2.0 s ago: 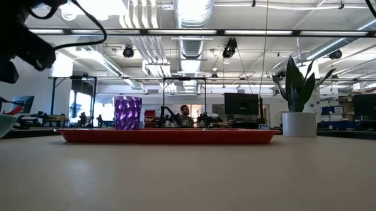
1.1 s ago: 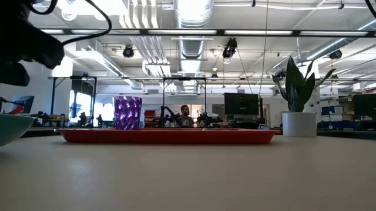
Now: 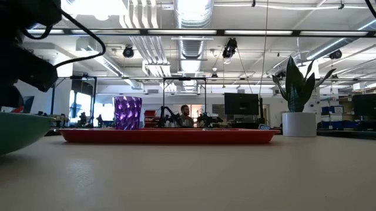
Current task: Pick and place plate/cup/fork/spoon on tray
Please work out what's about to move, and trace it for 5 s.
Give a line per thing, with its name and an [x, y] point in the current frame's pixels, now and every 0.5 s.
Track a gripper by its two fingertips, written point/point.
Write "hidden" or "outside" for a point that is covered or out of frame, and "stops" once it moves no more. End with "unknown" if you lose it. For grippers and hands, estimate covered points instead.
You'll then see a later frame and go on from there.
green plate: [16, 132] [89, 119] [150, 100] [164, 110] [160, 114] [157, 117] [165, 122] stops
left gripper: [0, 120]/[0, 127] [72, 99]/[64, 104] [115, 93]/[108, 97] [128, 104]/[122, 107] [127, 107]/[121, 111] [125, 113]/[118, 115] [132, 104]/[125, 107] outside outside outside outside
right gripper: outside outside outside outside outside outside outside outside outside [227, 92]/[231, 92] [235, 99]/[239, 98]

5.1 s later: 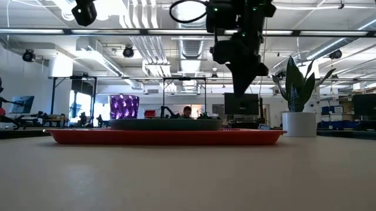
green plate: [166, 125] [166, 125] [166, 125] [165, 125] [163, 125] [162, 125] [157, 125] [152, 125] stops
right gripper: [237, 98]/[240, 98] [231, 115]/[235, 115] [227, 120]/[230, 119] [222, 124]/[225, 123] [222, 127]/[225, 126] [221, 130]/[224, 129] [216, 129]/[220, 128] [212, 121]/[215, 121] [209, 113]/[212, 113] [201, 115]/[204, 115] [184, 107]/[186, 107]

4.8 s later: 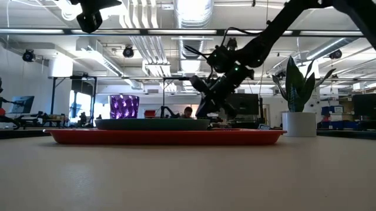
green plate: [152, 125] [152, 125] [152, 125] [151, 125] [149, 125] [147, 125] [141, 125] stops
red tray: [165, 137] [165, 137] [165, 137] [164, 137] [162, 137] [160, 137] [154, 138] stops
right gripper: [196, 117]/[199, 117] [179, 111]/[182, 111] [185, 121]/[188, 122] [192, 127]/[195, 127] [194, 129]/[197, 129] [196, 130]/[199, 130] [194, 130]/[197, 130] [184, 119]/[187, 119] [173, 104]/[175, 104] [170, 100]/[172, 101] [171, 100]/[173, 101]

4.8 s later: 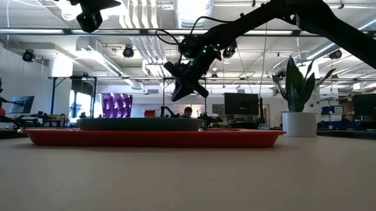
right gripper: [172, 100]/[174, 101] [170, 100]/[173, 101] [169, 99]/[171, 100] [168, 99]/[170, 100] [167, 98]/[170, 100] [167, 98]/[170, 99] [167, 98]/[169, 99] [164, 94]/[166, 95] [163, 93]/[166, 94] [171, 101]/[173, 102] [180, 112]/[183, 112]

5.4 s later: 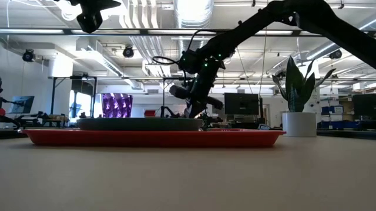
green plate: [140, 125] [140, 125] [140, 125] [140, 125] [140, 125] [140, 125] [135, 125] [114, 125] [95, 125] stops
red tray: [152, 138] [152, 138] [152, 138] [152, 138] [152, 138] [152, 138] [147, 138] [134, 140] [122, 142] stops
purple cup: [117, 113] [117, 113] [117, 113] [117, 113] [117, 113] [117, 113] [115, 113] [106, 113] [97, 112] stops
metal spoon: [203, 130] [203, 130] [203, 130] [203, 130] [203, 130] [203, 130] [202, 131] [196, 131] [190, 131] stops
metal fork: [226, 131] [226, 131] [226, 131] [226, 131] [226, 131] [226, 131] [225, 131] [221, 132] [217, 132] stops
right gripper: [187, 121]/[190, 121] [194, 128]/[197, 128] [195, 129]/[198, 129] [188, 124]/[191, 124] [183, 120]/[186, 120] [190, 127]/[193, 127] [195, 130]/[198, 130] [188, 122]/[192, 122] [182, 104]/[185, 105] [191, 68]/[195, 70] [204, 86]/[210, 88]

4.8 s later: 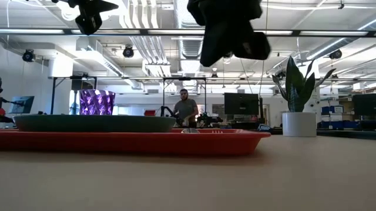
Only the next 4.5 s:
green plate: [95, 125] [95, 125] [105, 125] [119, 125] [129, 125] [133, 125] stops
red tray: [122, 142] [122, 142] [133, 142] [148, 142] [158, 142] [162, 142] stops
purple cup: [97, 112] [97, 112] [100, 111] [104, 111] [107, 110] stops
metal spoon: [190, 131] [190, 131] [197, 131] [206, 131] [213, 131] [216, 131] stops
metal fork: [217, 132] [217, 132] [224, 132] [232, 132] [238, 132] stops
right gripper: [201, 64]/[207, 66] [207, 119]/[214, 120] [243, 132]/[250, 134] [286, 136]/[293, 137] [312, 135]/[318, 135] [312, 126]/[318, 126] [295, 105]/[301, 105] outside outside outside

